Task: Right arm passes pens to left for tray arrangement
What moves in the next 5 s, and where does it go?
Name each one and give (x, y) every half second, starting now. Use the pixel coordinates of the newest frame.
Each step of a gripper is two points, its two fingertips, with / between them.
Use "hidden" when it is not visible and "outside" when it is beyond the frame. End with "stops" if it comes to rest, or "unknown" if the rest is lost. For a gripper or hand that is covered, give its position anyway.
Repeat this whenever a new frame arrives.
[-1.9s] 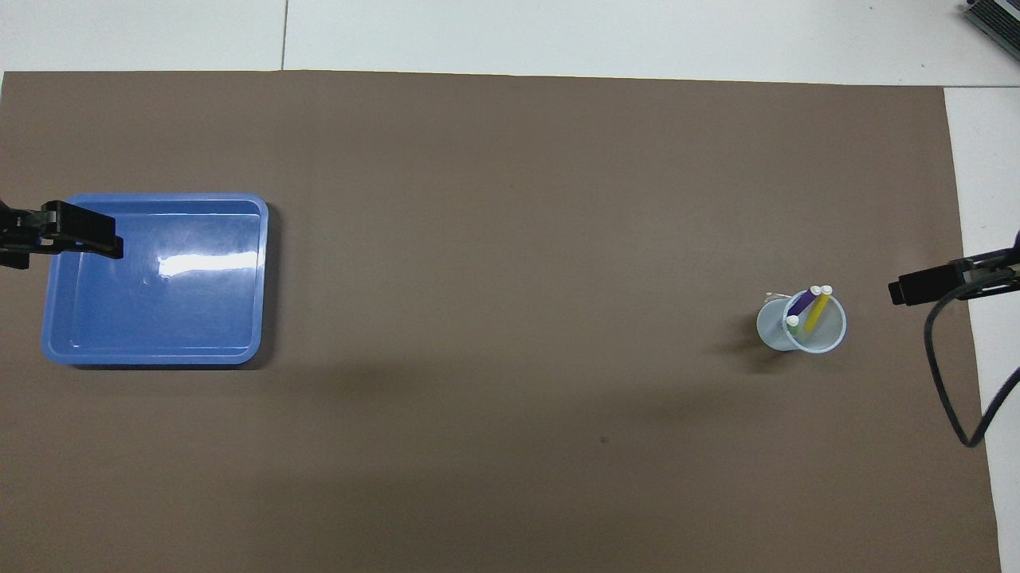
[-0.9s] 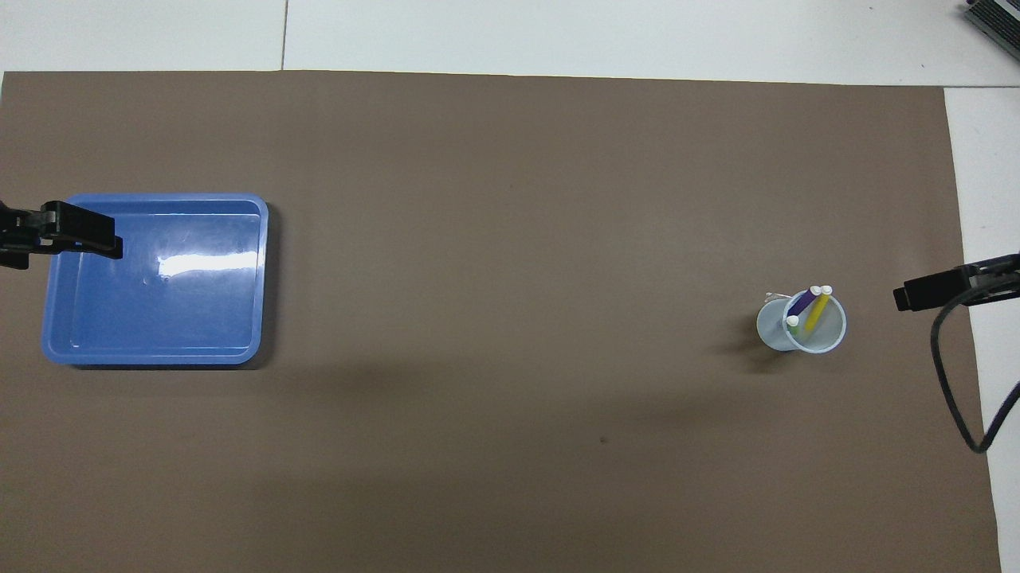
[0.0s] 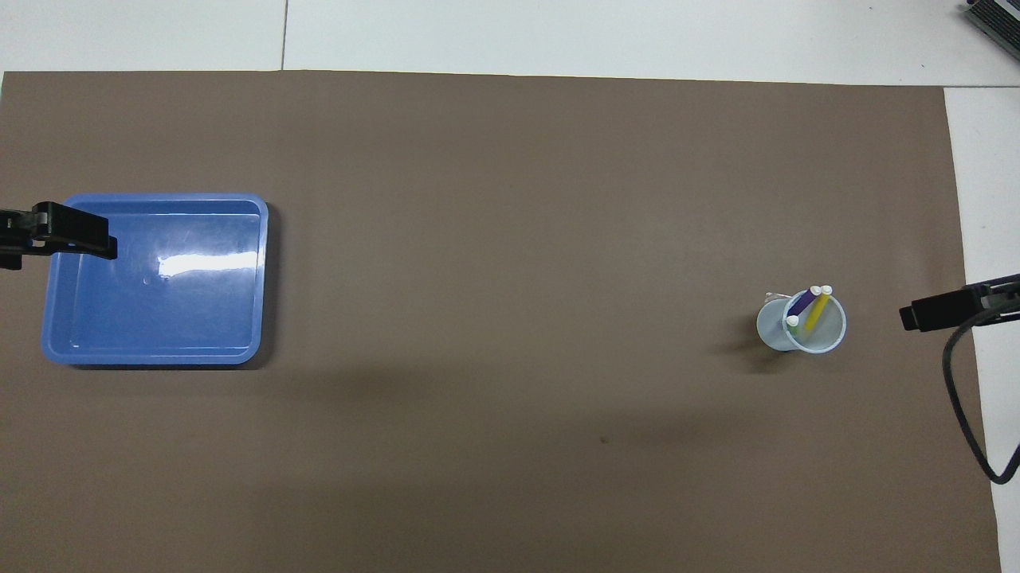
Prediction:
green pen: (794, 326) (794, 326) (794, 326) hidden hidden hidden (794, 326) (794, 326) (798, 324) (819, 313) (809, 296)
robot's left gripper: (107, 247)/(16, 258) (107, 246)/(17, 260) (138, 255)/(53, 275) (217, 284)/(148, 316) (268, 282)/(226, 343) (332, 258)/(324, 336) (366, 272)/(363, 352) (400, 294)/(399, 370) (370, 259)/(386, 337) (395, 286)/(397, 359) (394, 278)/(406, 352)
robot's right gripper: (997, 303)/(912, 319) (917, 305)/(850, 338) (830, 290)/(784, 334) (804, 297)/(780, 336) (797, 307)/(781, 334) (792, 309)/(779, 331) (806, 311)/(794, 332) (802, 311)/(789, 332) (799, 315)/(792, 325) (832, 293)/(825, 303) (862, 260)/(852, 271)

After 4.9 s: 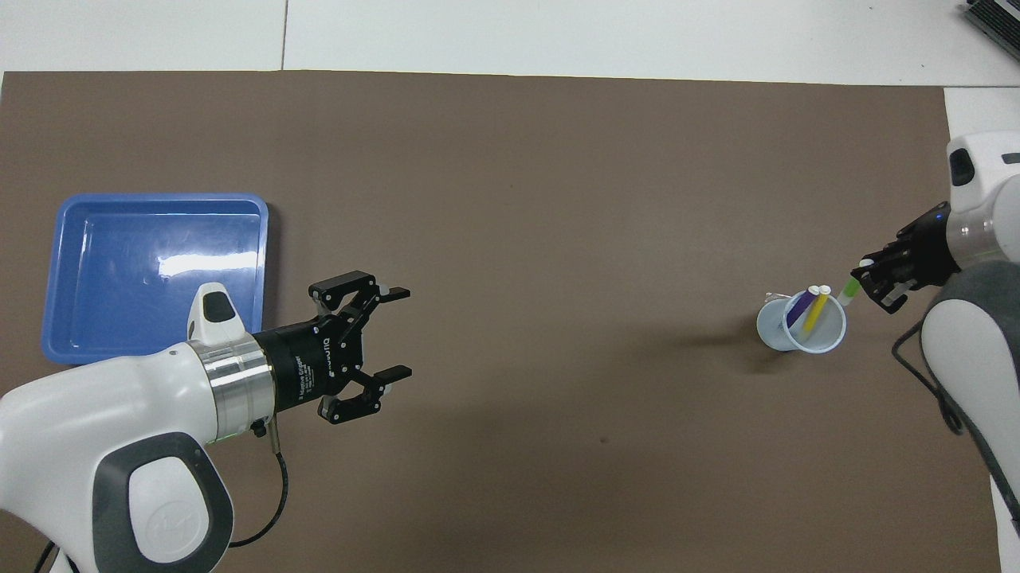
green pen: (846, 294) (718, 300) (597, 313) (480, 326) stops
robot's left gripper: (403, 291)/(406, 364) (398, 266)/(421, 341) (417, 277)/(438, 354) (446, 293)/(469, 371) (464, 300)/(487, 376) (478, 299)/(504, 370) (484, 296)/(508, 361) (484, 295)/(507, 356) (478, 299)/(494, 343) (482, 311)/(487, 324) (482, 311)/(487, 324)
robot's right gripper: (870, 264)/(861, 275) (740, 280)/(727, 286) (603, 293)/(589, 291) (505, 320)/(491, 315) stops

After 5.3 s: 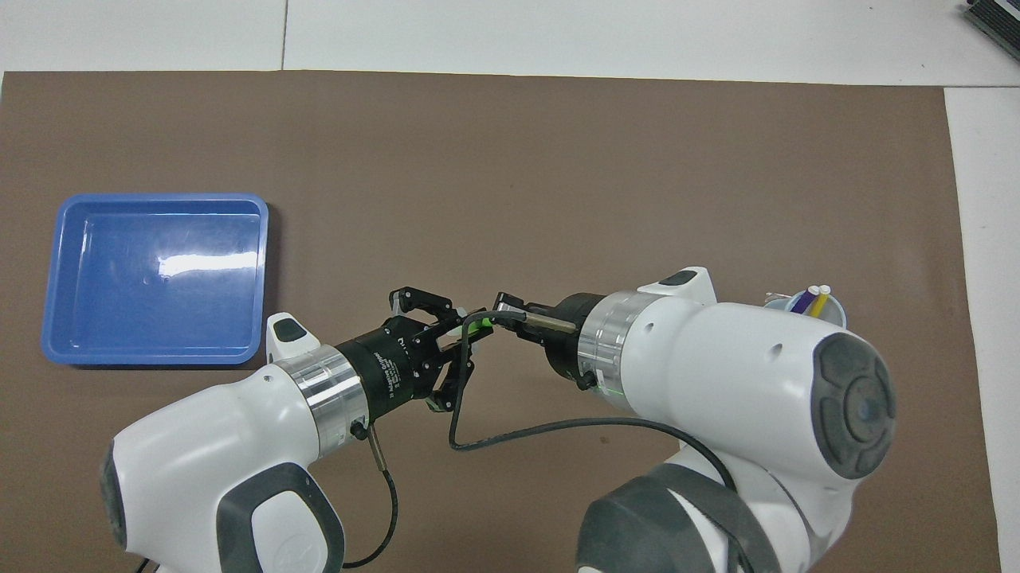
green pen: (480, 326) (478, 328) (470, 329) (445, 347) (378, 377) (258, 370) (180, 350) (179, 324) (197, 302) (210, 292) (215, 290)
robot's left gripper: (482, 311)/(487, 324) (481, 311)/(486, 325) (473, 317)/(476, 331) (471, 336)/(472, 351) (401, 365)/(393, 377) (262, 364)/(250, 369) (171, 356)/(158, 357) (181, 323)/(169, 324) (204, 301)/(192, 301) (216, 292)/(205, 292) (220, 291)/(208, 291)
robot's right gripper: (512, 319)/(498, 314) (511, 321)/(498, 316) (523, 321)/(493, 310) (563, 323)/(497, 299) (712, 309)/(645, 309) (827, 280)/(780, 327) (811, 260)/(807, 325) (791, 259)/(801, 312) (799, 264)/(809, 314) stops

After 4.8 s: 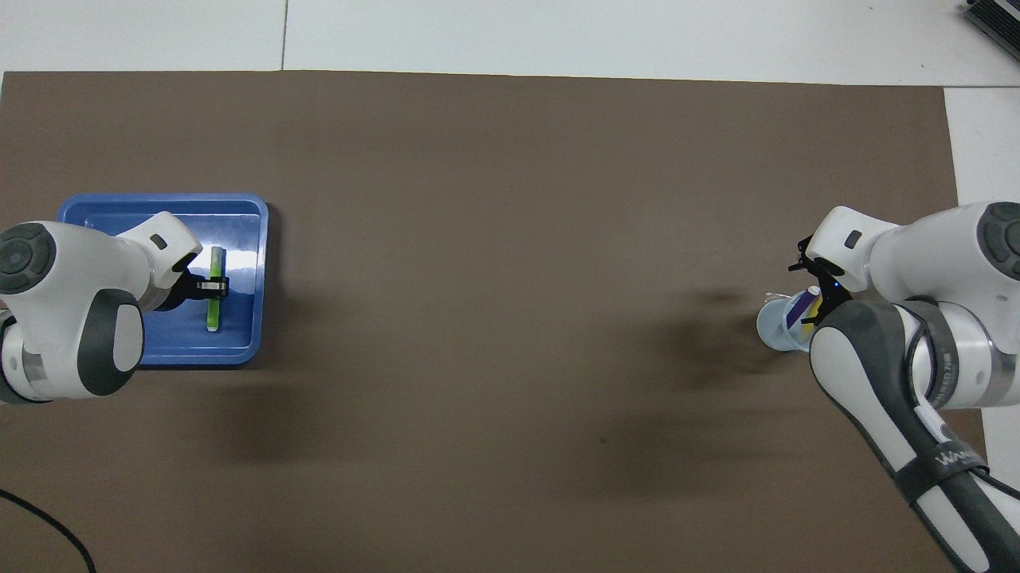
purple pen: (800, 307) (800, 307) (800, 307) (802, 306) (812, 303) (828, 307) (799, 308) (674, 302) (540, 302) (465, 295) (459, 297)
robot's left gripper: (218, 290)/(208, 290) (228, 292)/(195, 293) (224, 289)/(188, 291) (229, 260)/(169, 273) (244, 237)/(184, 262) (243, 229)/(188, 267) (274, 214)/(241, 283) (320, 216)/(306, 298) (357, 218)/(362, 303) (402, 232)/(401, 319) (434, 249)/(433, 334)
robot's right gripper: (797, 269)/(809, 317) (803, 271)/(815, 320) (805, 274)/(815, 317) (807, 286)/(812, 305) (821, 292)/(823, 305) (875, 298)/(876, 313) (851, 301)/(843, 313) (712, 302)/(701, 306) (568, 311)/(555, 307) (494, 311)/(482, 304) (490, 314)/(479, 307)

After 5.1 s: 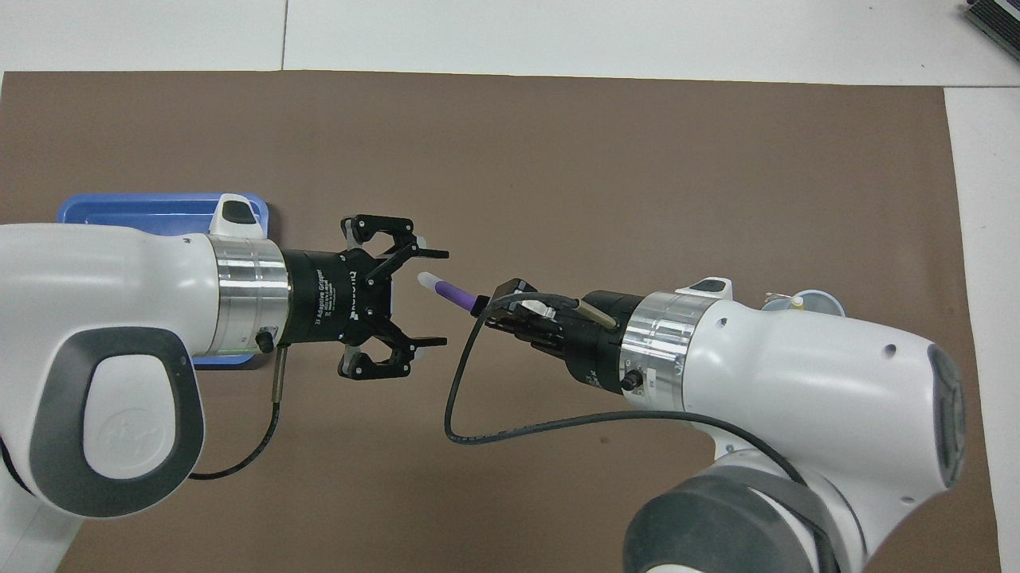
purple pen: (459, 298) (451, 311) (449, 316) (448, 321) (450, 319) (451, 321) (442, 327) (436, 332) (409, 345) (329, 349) (203, 336)
robot's left gripper: (441, 254)/(440, 334) (468, 270)/(466, 347) (472, 287)/(468, 345) (473, 313)/(472, 322) (474, 313)/(472, 326) (474, 301)/(465, 357) (467, 317)/(464, 337) (465, 320)/(462, 337) (443, 333)/(439, 350) (350, 362)/(339, 372) (199, 358)/(184, 360)
robot's right gripper: (489, 316)/(477, 308) (477, 326)/(466, 318) (478, 325)/(466, 318) (475, 328)/(464, 320) (476, 327)/(464, 320) (480, 324)/(468, 317) (474, 331)/(462, 324) (473, 333)/(460, 325) (523, 330)/(475, 297) (681, 314)/(618, 306) (793, 297)/(737, 325)

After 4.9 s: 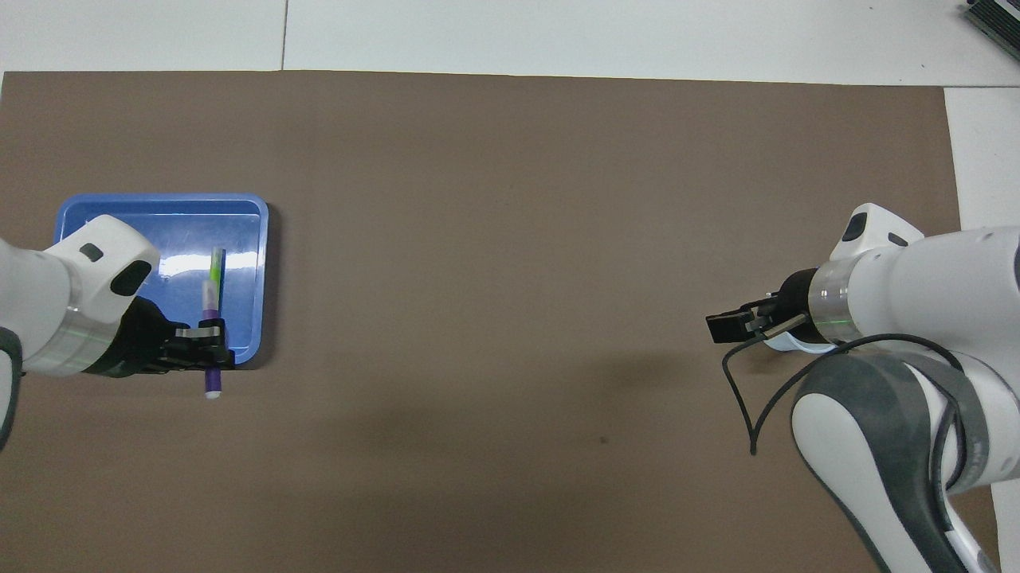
purple pen: (210, 339) (166, 318) (128, 298) (148, 285) stops
robot's left gripper: (223, 358)/(209, 361) (142, 347)/(128, 347) (140, 313)/(127, 313) (159, 300)/(148, 300) (167, 293)/(156, 294) (172, 291)/(141, 292) (172, 288)/(137, 289) (147, 275)/(104, 276) (164, 255)/(117, 267) (190, 261)/(142, 297) (228, 243)/(197, 307)
robot's right gripper: (779, 300)/(719, 324) (815, 293)/(784, 315) (811, 291)/(785, 310) (813, 299)/(793, 313) (810, 305)/(799, 312) (812, 302)/(796, 313) (802, 292)/(781, 305) (800, 293)/(779, 307) (799, 295)/(786, 303) (803, 297)/(794, 303) (842, 280)/(832, 288)

